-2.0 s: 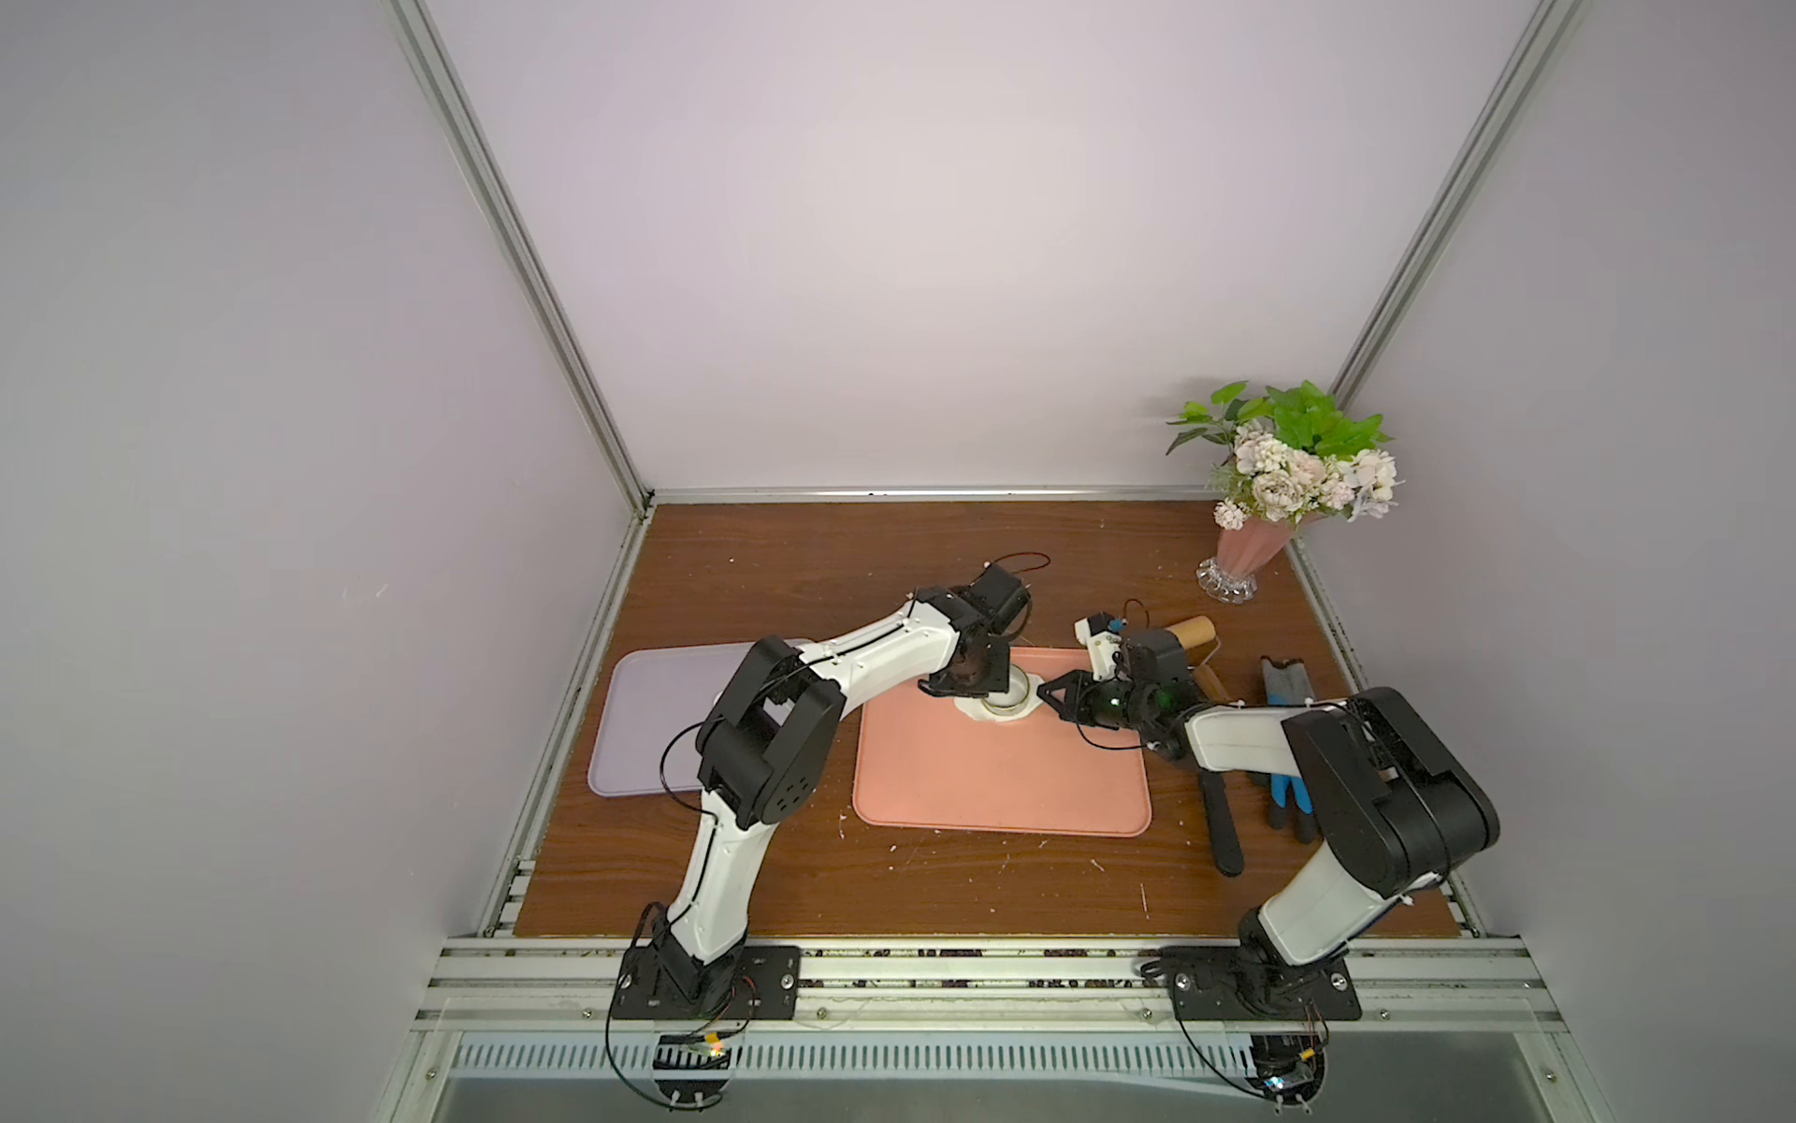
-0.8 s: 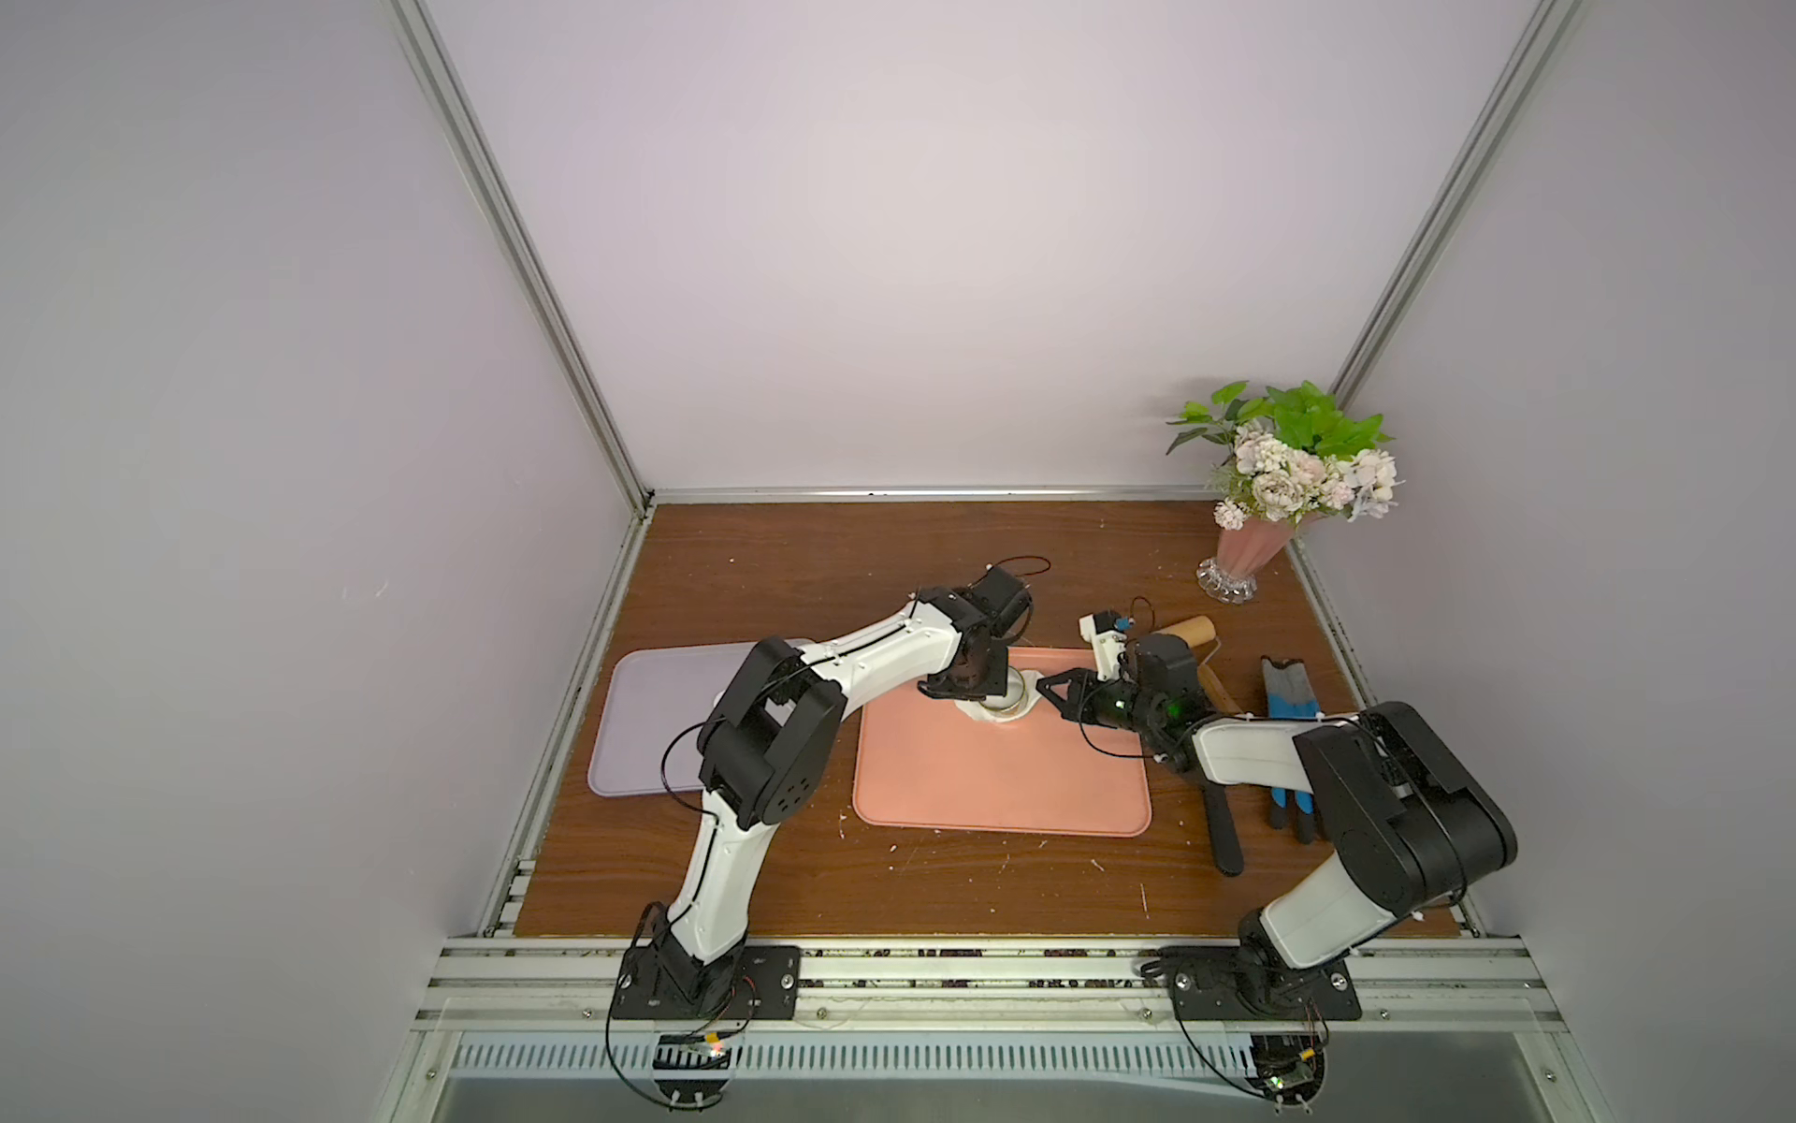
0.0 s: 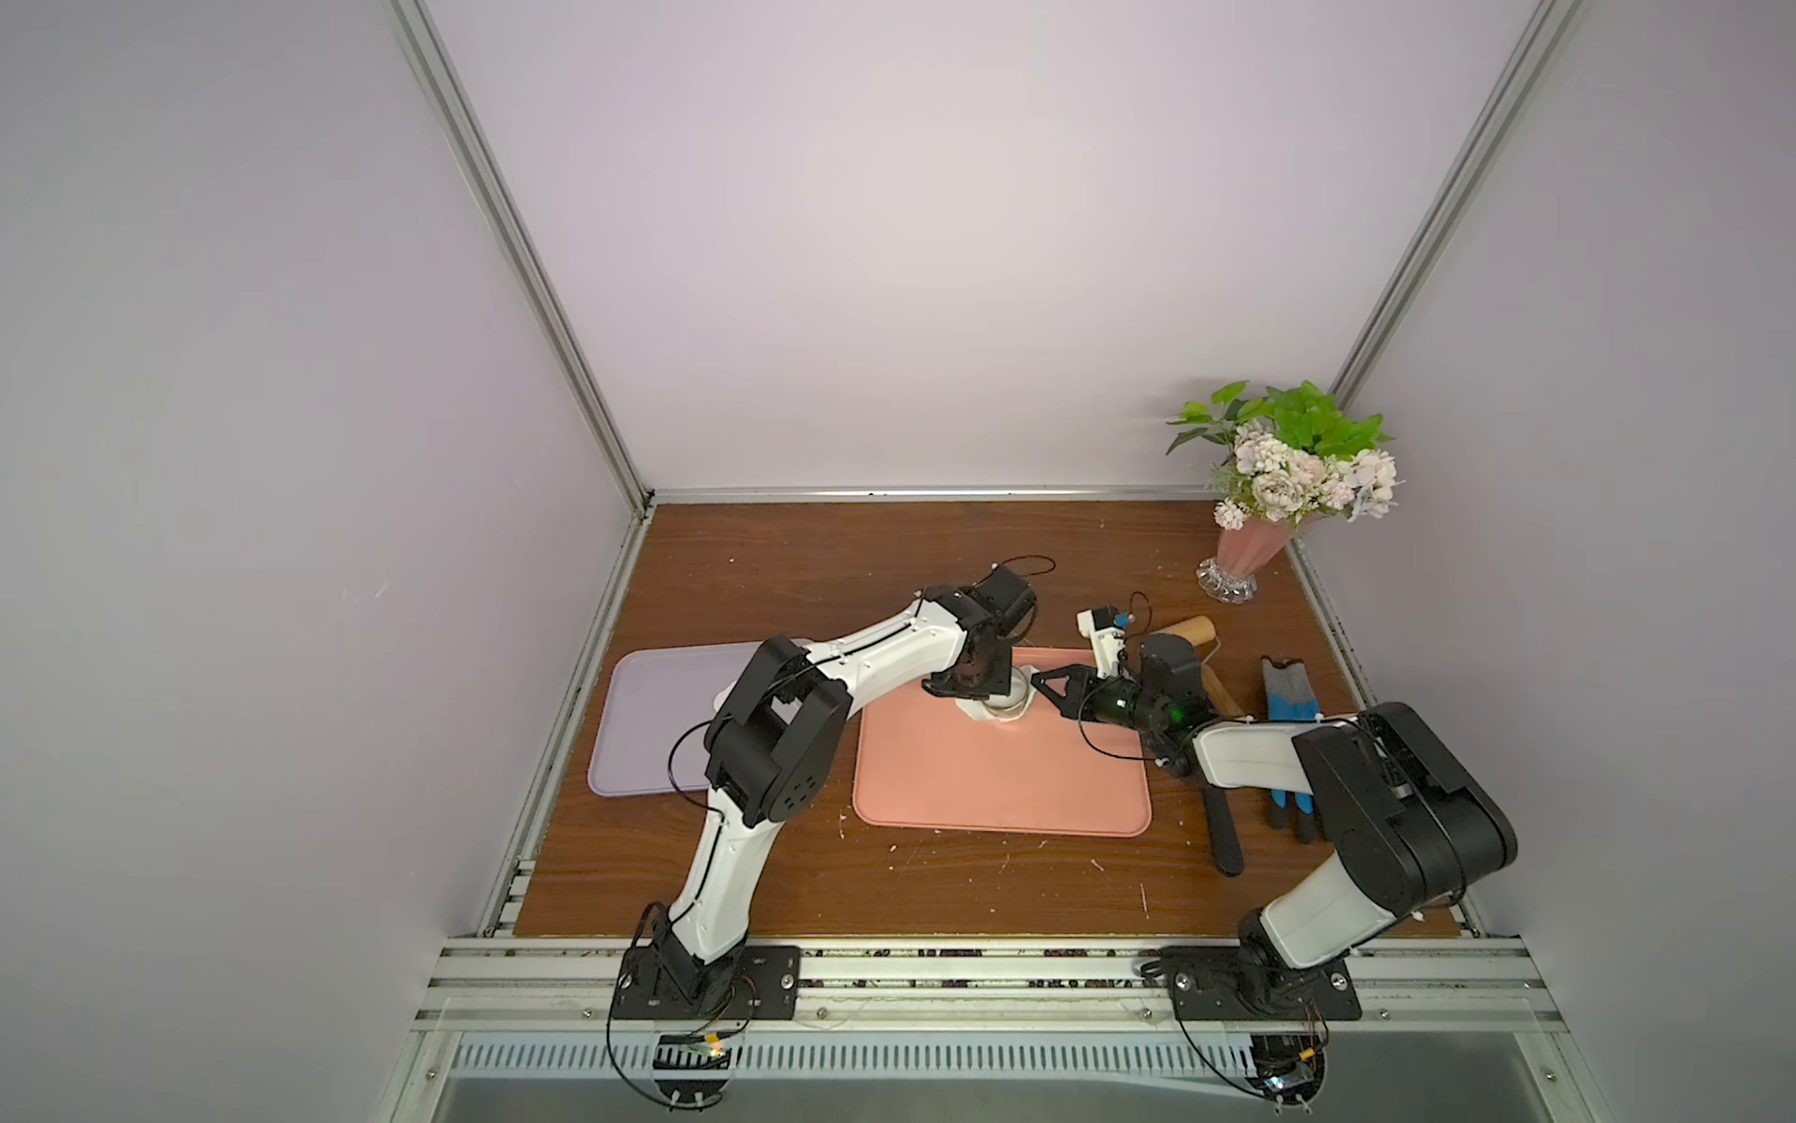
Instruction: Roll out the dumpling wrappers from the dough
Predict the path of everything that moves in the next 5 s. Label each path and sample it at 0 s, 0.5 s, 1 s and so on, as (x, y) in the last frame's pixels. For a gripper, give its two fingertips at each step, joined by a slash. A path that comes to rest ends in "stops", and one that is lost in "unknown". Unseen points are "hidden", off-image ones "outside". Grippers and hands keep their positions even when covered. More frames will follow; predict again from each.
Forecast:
white dough trimming: (993, 696) (991, 696) (986, 699) (984, 699) (982, 699) (979, 699) (948, 716) stops
robot's left gripper: (980, 690)/(980, 690) (980, 690)/(980, 690) (981, 690)/(981, 690) (976, 690)/(982, 690) (960, 675)/(976, 674) (876, 684)/(905, 679) (815, 691)/(845, 680) (815, 694)/(845, 683) (823, 726)/(851, 713) (859, 724)/(905, 707) (867, 712)/(890, 704)
robot's right gripper: (1035, 679)/(1035, 679) (1033, 674)/(1033, 674) (1014, 682)/(1014, 682) (1015, 674)/(1015, 674) (1014, 675)/(1014, 675) (969, 676)/(969, 676) (889, 715)/(891, 714) (882, 701)/(929, 685) (890, 699)/(937, 683) (890, 680)/(936, 671) (900, 679)/(944, 670)

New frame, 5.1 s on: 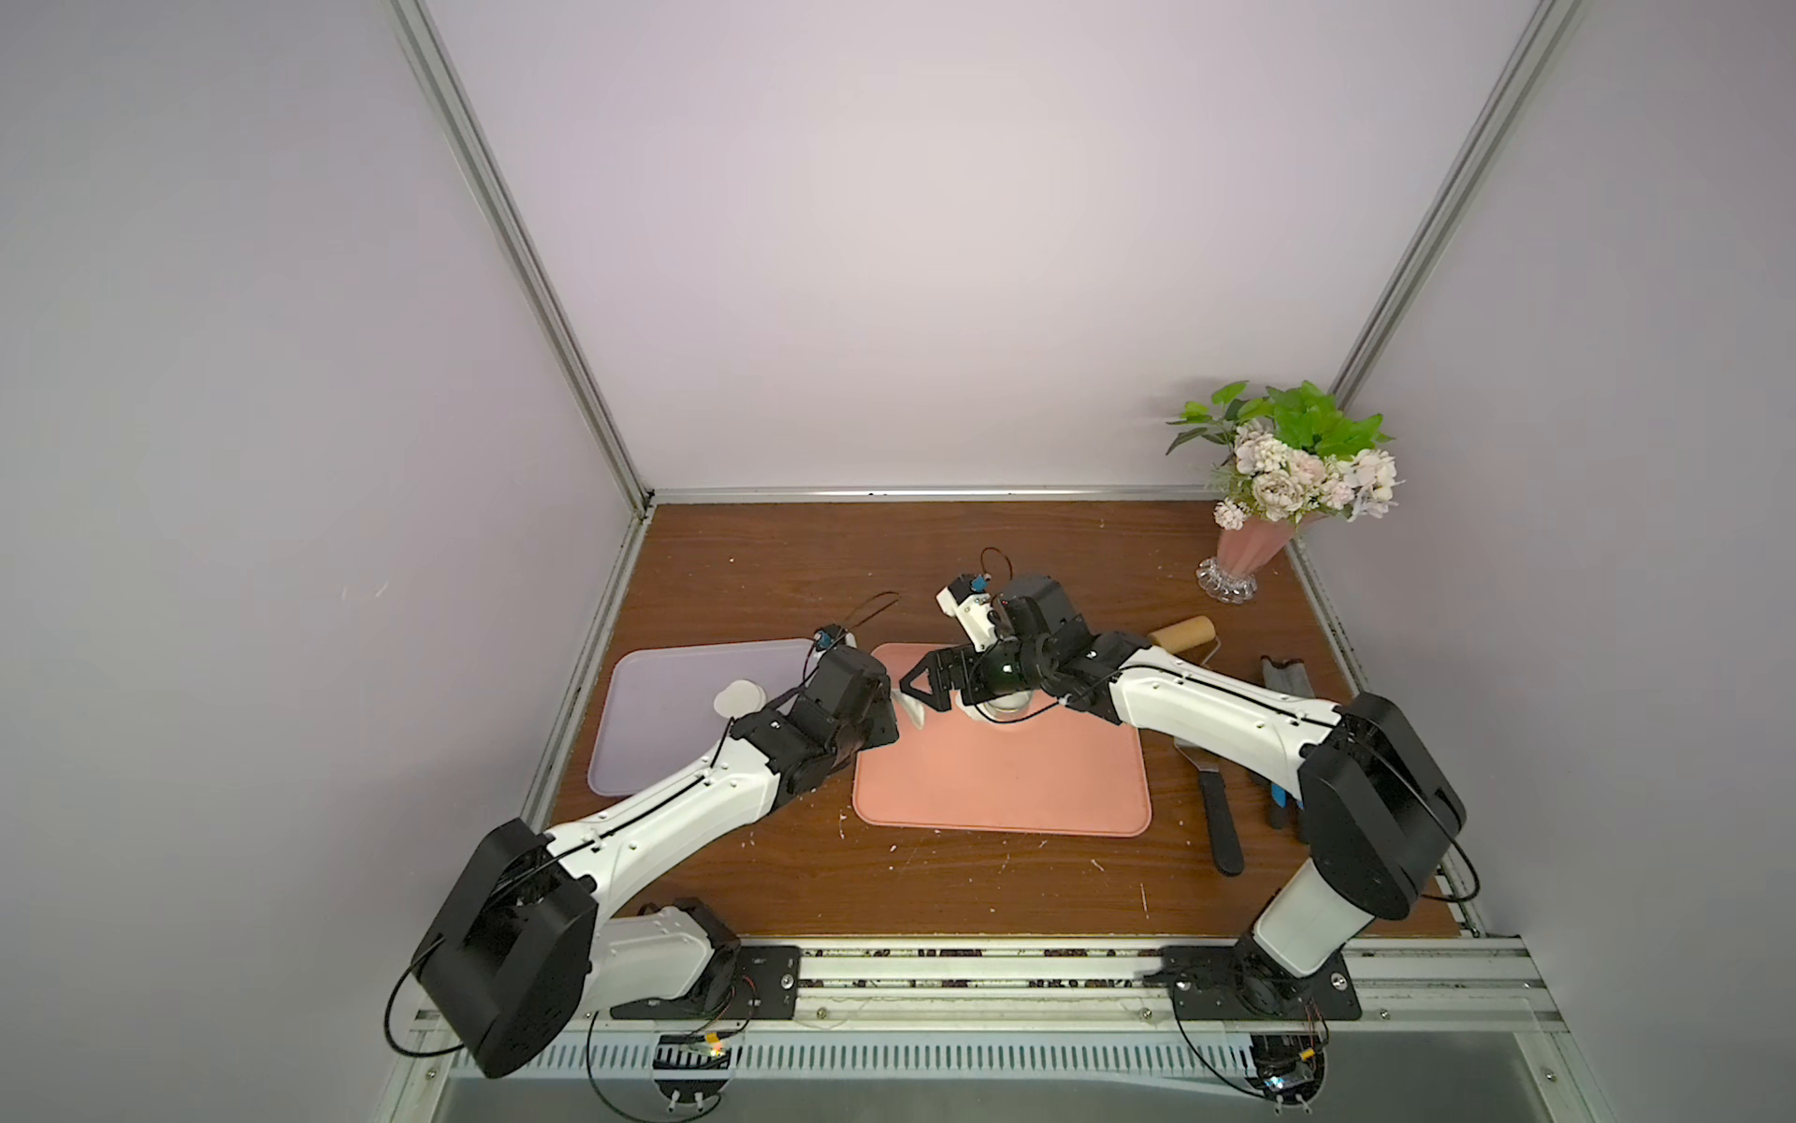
robot's left gripper: (873, 709)/(885, 705) (856, 721)/(894, 708) (872, 713)/(921, 698) (881, 707)/(904, 700) (875, 710)/(909, 700) (876, 727)/(929, 718) (898, 691)/(946, 682) (915, 688)/(915, 688) (894, 705)/(914, 701) (926, 689)/(948, 685) (940, 707)/(962, 702)
robot's right gripper: (904, 685)/(948, 676) (901, 675)/(946, 666) (897, 671)/(942, 665) (902, 676)/(947, 672) (912, 666)/(956, 661) (912, 660)/(955, 659) (910, 653)/(953, 654) (909, 651)/(952, 653) (943, 637)/(989, 638) (1002, 665)/(1038, 661) (1013, 680)/(1044, 677)

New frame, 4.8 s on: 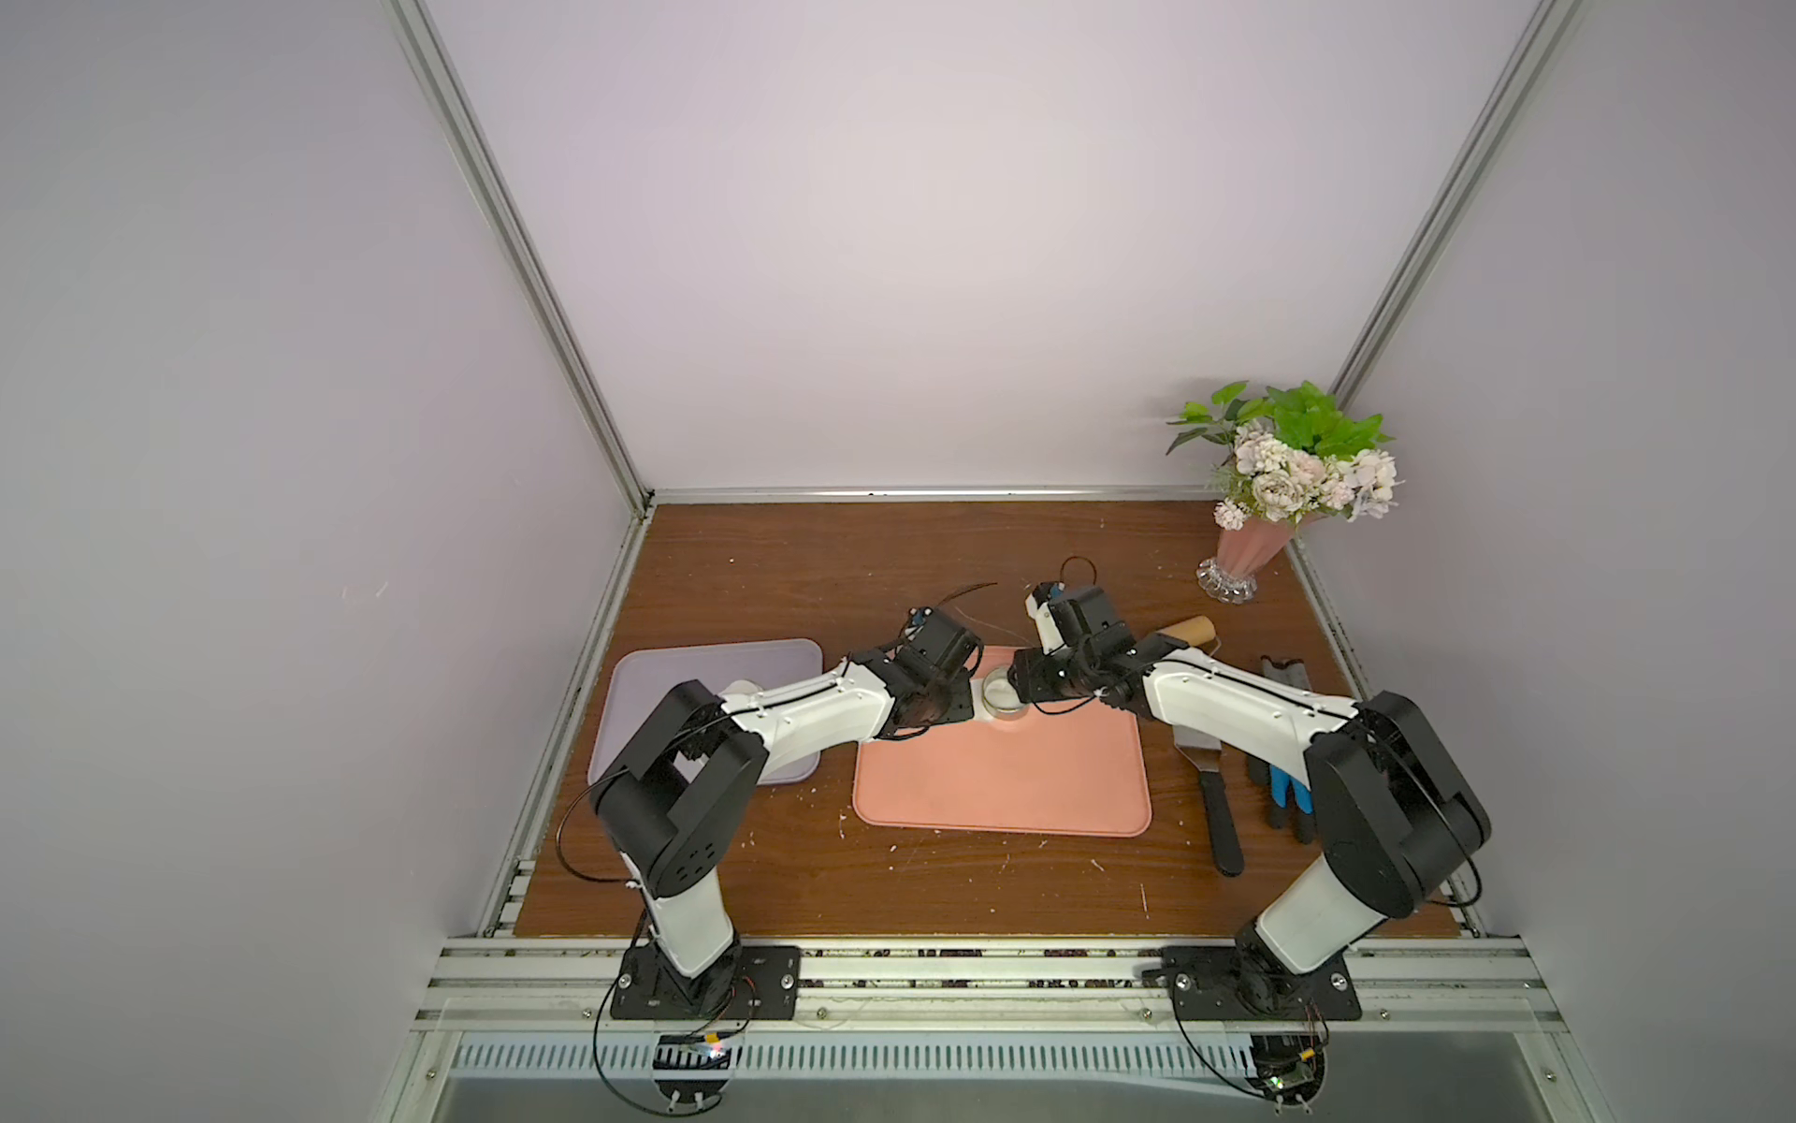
metal ring cutter: (1005, 696) (1005, 696) (1005, 696) (1005, 696) (1004, 697) (1003, 698) (1002, 699) (1002, 699) (1003, 697) (1007, 687) (1032, 667)
white dough trimming: (943, 707) (898, 722) stops
robot's left gripper: (938, 700)/(960, 696) (943, 710)/(963, 705) (960, 702)/(960, 702) (956, 697)/(956, 697) (934, 685)/(934, 685) (910, 677)/(911, 677) (864, 709)/(902, 700) (874, 697)/(911, 688) (898, 696)/(934, 687) stops

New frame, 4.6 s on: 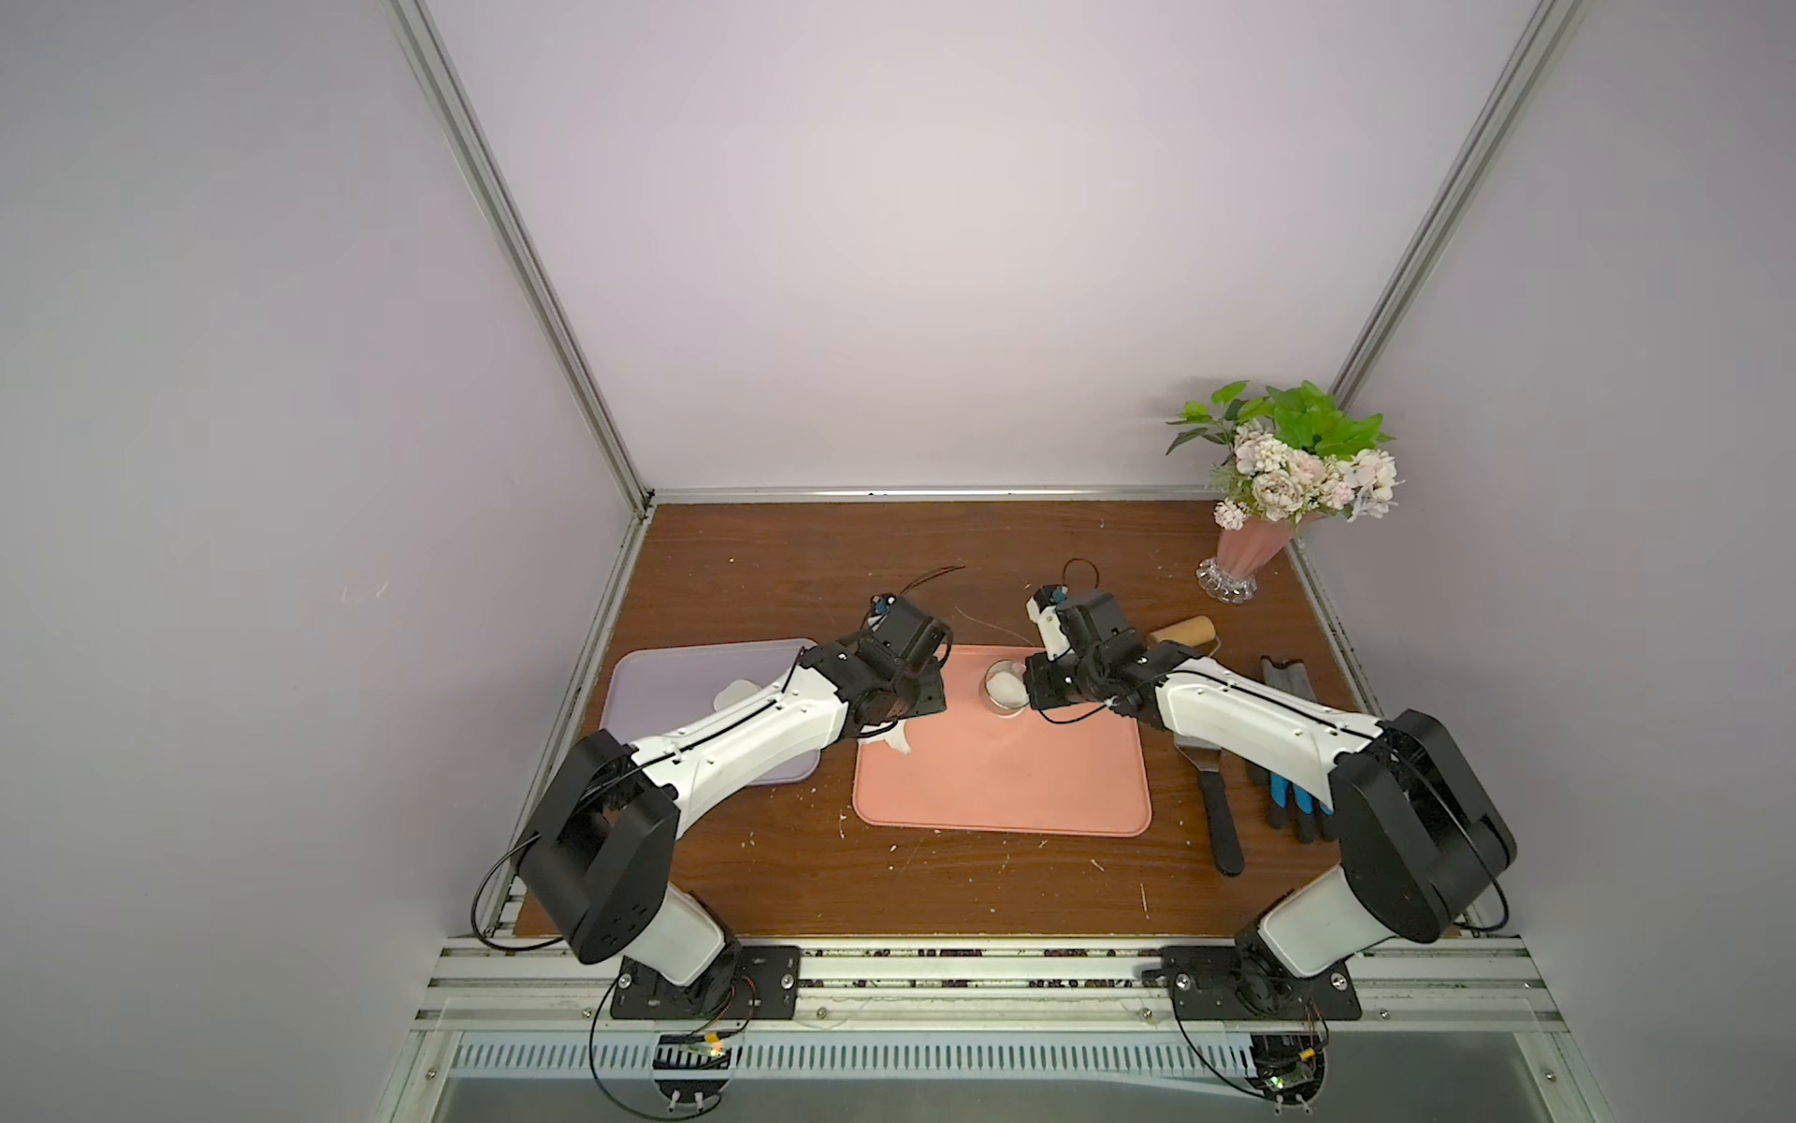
metal ring cutter: (1007, 685) (1038, 662) (1070, 639) (1094, 620) stops
robot's left gripper: (902, 694)/(937, 685) (902, 694)/(938, 686) (907, 697)/(944, 689) (903, 715)/(944, 705) (905, 713)/(945, 703) (903, 713)/(948, 702) (913, 711)/(959, 699) (913, 720)/(959, 709) (919, 721)/(963, 710) (925, 718)/(969, 707) (931, 708)/(974, 697)
robot's right gripper: (1027, 678)/(1030, 678) (1037, 675)/(1039, 674) (1095, 655)/(1097, 655) (1121, 616)/(1123, 616) (1117, 615)/(1124, 616) (1120, 599)/(1151, 604) (1164, 714)/(1231, 738) (1170, 750)/(1233, 787) (1179, 778)/(1216, 803) (1174, 789)/(1199, 806) (1172, 802)/(1191, 813)

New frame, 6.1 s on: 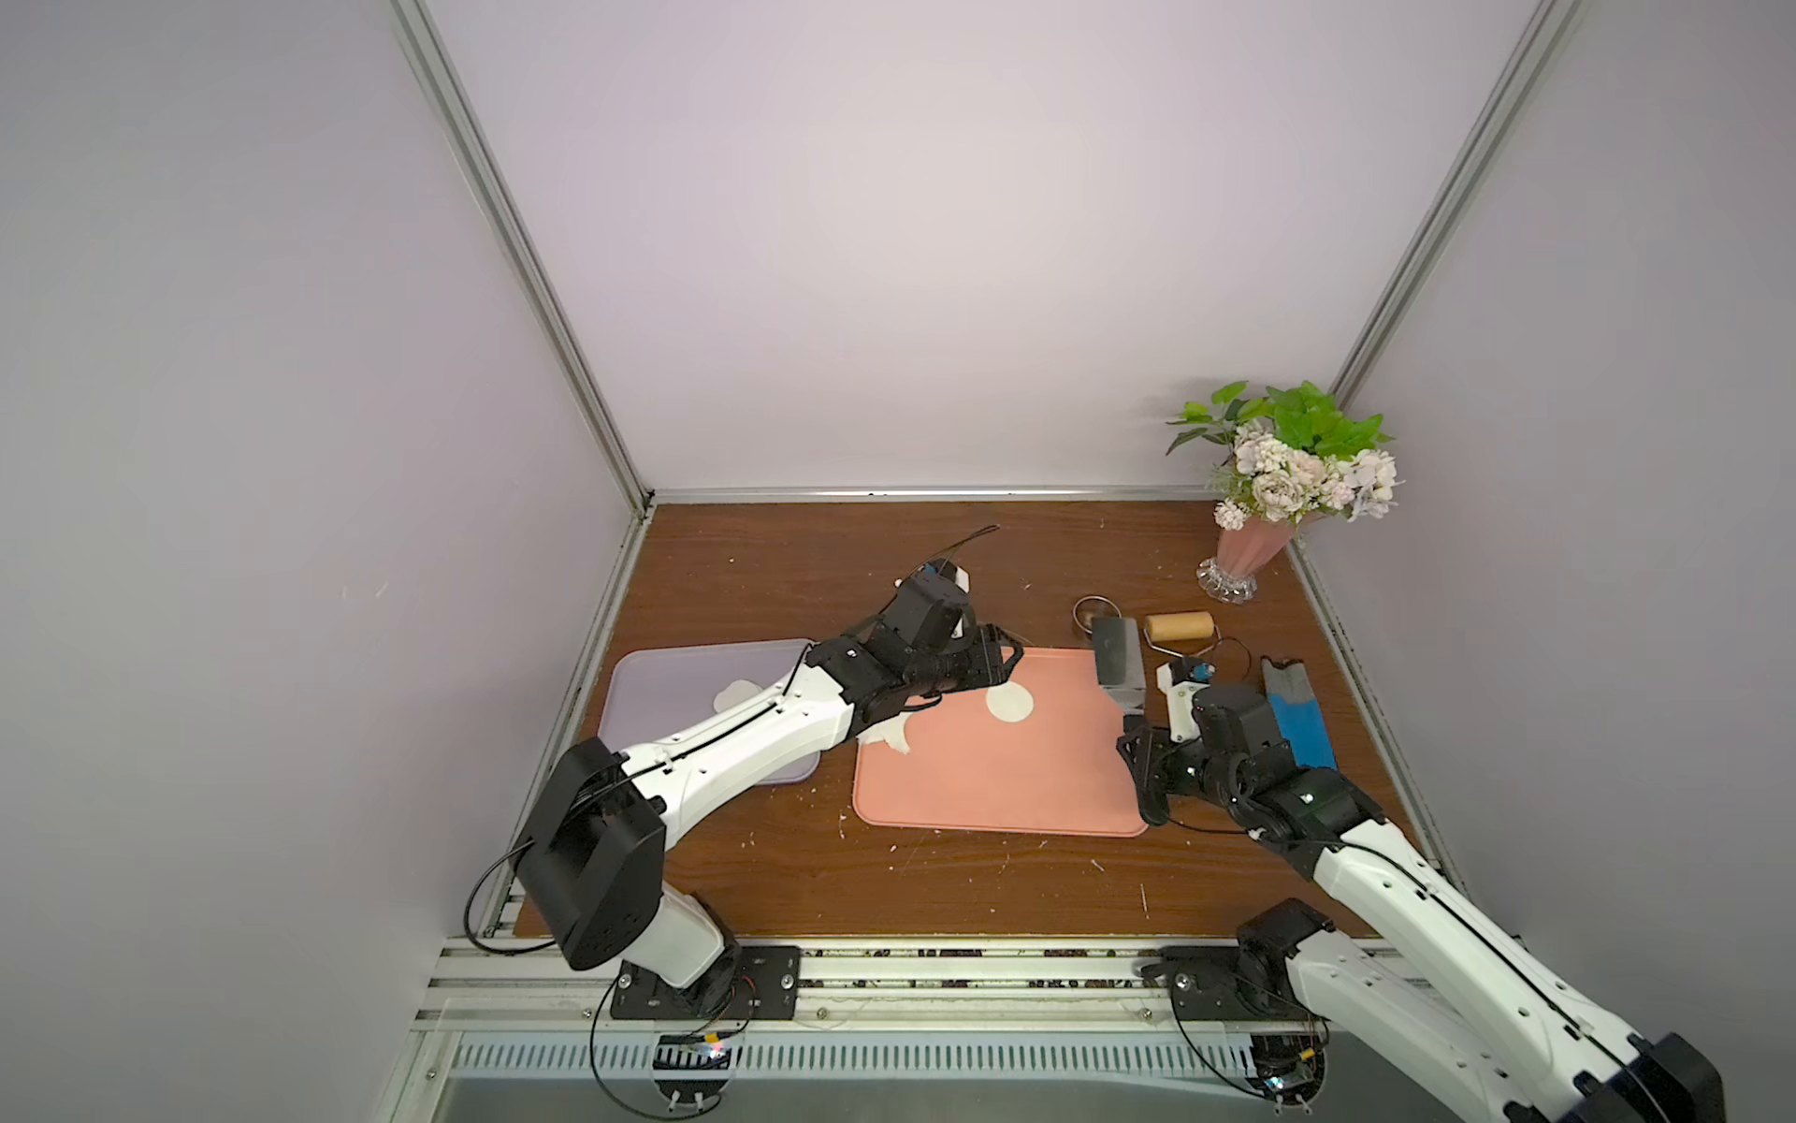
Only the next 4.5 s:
black-handled metal spatula: (1131, 710) (1090, 704) (1058, 698) (1058, 693) (1041, 710) (1037, 696) (1037, 694) (1055, 697) (1062, 703) (1055, 719)
robot's left gripper: (982, 660)/(1016, 652) (1003, 666)/(1035, 656) (1028, 692)/(1055, 681) (1063, 685)/(1066, 684) (1048, 710)/(1048, 710) (1044, 689)/(1044, 689) (1042, 684)/(1042, 684) (1009, 692)/(1023, 670) (881, 743)/(911, 726) (833, 800)/(855, 790)
robot's right gripper: (1121, 743)/(1139, 745) (1069, 737)/(1086, 734) (1051, 738)/(1068, 734) (1043, 736)/(1060, 732) (1044, 732)/(1097, 719) (1038, 757)/(1082, 745) (1041, 758)/(1060, 752) (1061, 759)/(1082, 753) (1069, 762)/(1090, 755) (1069, 784)/(1089, 777)

